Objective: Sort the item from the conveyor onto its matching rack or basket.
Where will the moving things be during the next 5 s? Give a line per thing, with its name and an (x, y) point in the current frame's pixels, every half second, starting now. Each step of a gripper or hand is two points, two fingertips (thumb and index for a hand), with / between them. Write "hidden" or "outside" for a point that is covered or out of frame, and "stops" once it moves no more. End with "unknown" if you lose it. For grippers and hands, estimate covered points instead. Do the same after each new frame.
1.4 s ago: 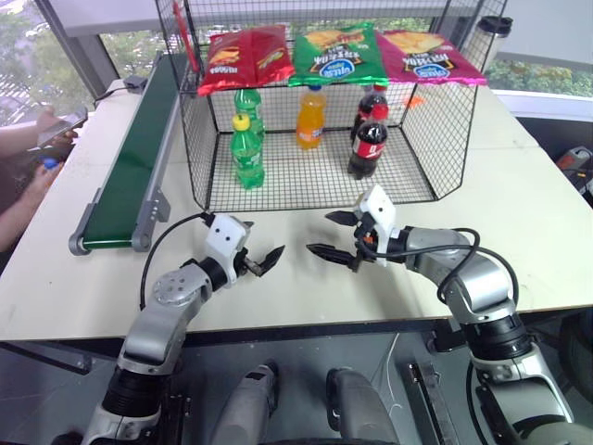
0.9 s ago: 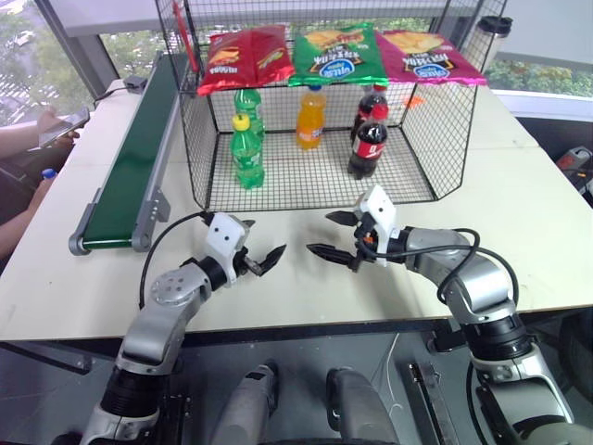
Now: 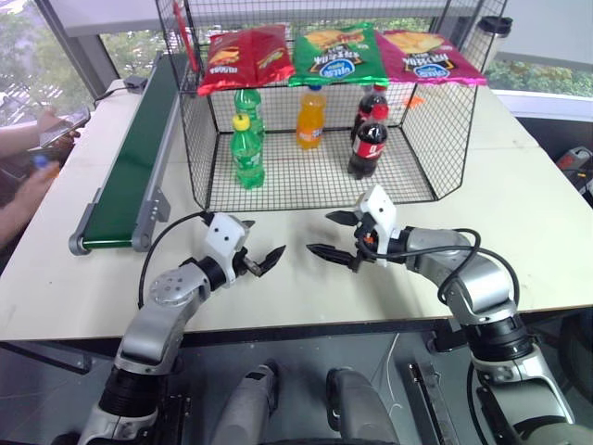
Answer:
orange soda bottle with blue cap: (56, 180) (131, 68) (150, 60) (139, 79) (127, 103) (112, 131) (92, 166) (135, 157) (222, 186) (279, 219) (296, 227)
left gripper: (256, 222)/(285, 246) (258, 218)/(289, 243) (256, 214)/(287, 240) (178, 195)/(220, 215) (104, 197)/(151, 202) (79, 193)/(126, 192) (86, 187)/(135, 189) (135, 169)/(184, 177) (218, 193)/(256, 211) (275, 227)/(300, 248) (291, 233)/(315, 255)
right gripper: (306, 245)/(325, 216) (306, 245)/(325, 215) (304, 245)/(324, 214) (294, 247)/(309, 208) (287, 245)/(301, 203) (289, 245)/(302, 204) (288, 246)/(303, 206) (289, 245)/(303, 205) (286, 244)/(301, 203) (282, 243)/(298, 201) (281, 236)/(298, 202)
human hand on the right: (34, 172)/(57, 164) (117, 47)/(136, 42) (31, 63)/(56, 59) outside outside outside outside outside outside outside outside

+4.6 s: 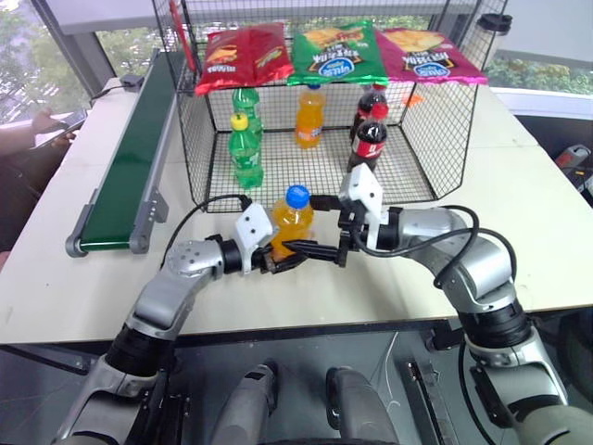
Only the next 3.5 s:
orange soda bottle with blue cap: (291, 225) (297, 227) (297, 228) (304, 183) (309, 163) (311, 158) stops
left gripper: (286, 234)/(309, 255) (292, 233)/(317, 255) (288, 227)/(316, 256) (257, 215)/(287, 241) (244, 212)/(279, 231) (241, 211)/(278, 227) (242, 210)/(278, 226) (246, 210)/(281, 231)
right gripper: (282, 243)/(297, 200) (281, 235)/(298, 202) (278, 235)/(297, 203) (286, 179)/(312, 161) (293, 157)/(321, 144) (290, 145)/(327, 131) (309, 173)/(339, 153) (316, 248)/(330, 210)

